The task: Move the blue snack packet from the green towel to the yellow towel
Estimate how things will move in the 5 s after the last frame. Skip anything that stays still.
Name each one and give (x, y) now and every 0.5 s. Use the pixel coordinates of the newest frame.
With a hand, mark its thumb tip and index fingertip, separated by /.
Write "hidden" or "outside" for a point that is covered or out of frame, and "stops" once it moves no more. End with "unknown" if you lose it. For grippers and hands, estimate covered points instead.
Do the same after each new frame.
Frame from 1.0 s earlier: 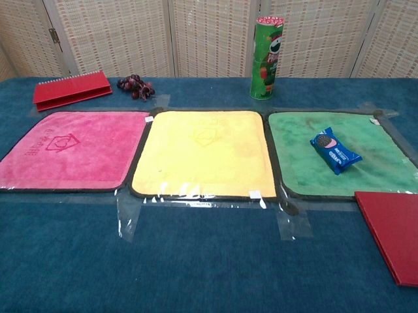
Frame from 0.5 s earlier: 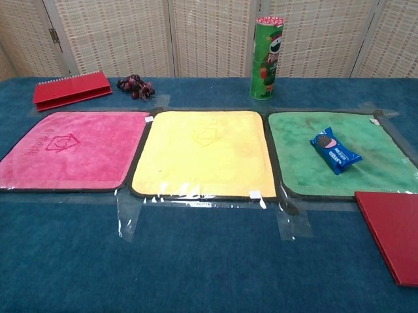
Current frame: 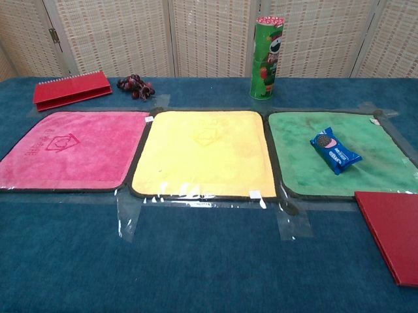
blue snack packet: (335, 151) (335, 151) (335, 151) (335, 151) (335, 151) (325, 149) (286, 141) (272, 134) (272, 134) (272, 134) (266, 136)
five-fingered robot hand: outside (417, 125)/(411, 59) (403, 136)/(373, 73) (367, 139)/(332, 84) (357, 145)/(324, 92) (332, 151)/(301, 99) (280, 146)/(260, 88) (284, 138)/(251, 79) (298, 147)/(267, 95) (296, 153)/(271, 104) (279, 157)/(259, 108)

